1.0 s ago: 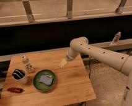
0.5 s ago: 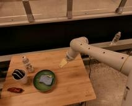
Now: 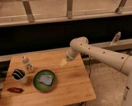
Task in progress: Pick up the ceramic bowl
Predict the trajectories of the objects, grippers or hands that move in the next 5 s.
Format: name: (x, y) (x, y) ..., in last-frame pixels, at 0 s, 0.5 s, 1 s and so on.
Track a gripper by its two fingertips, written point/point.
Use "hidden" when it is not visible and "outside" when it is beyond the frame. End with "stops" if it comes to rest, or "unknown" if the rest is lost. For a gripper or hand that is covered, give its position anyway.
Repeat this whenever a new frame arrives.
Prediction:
green ceramic bowl: (45, 81) (45, 81) (45, 81) (45, 81) (45, 81) (45, 81) (45, 81) (45, 81) (43, 82) (45, 83) (46, 77)
blue sponge: (46, 80) (46, 80) (46, 80) (46, 80) (46, 80) (46, 80) (46, 80) (46, 80) (45, 82) (46, 82) (48, 77)
robot's right gripper: (60, 67)/(68, 59) (60, 67)/(68, 59) (60, 67)/(68, 59) (54, 72)/(61, 63) (50, 75)/(57, 66) (50, 77)/(56, 69) (48, 78)/(55, 70) (47, 78)/(52, 73) (49, 76)/(50, 75) (49, 74)/(50, 74) (49, 69)/(49, 68)

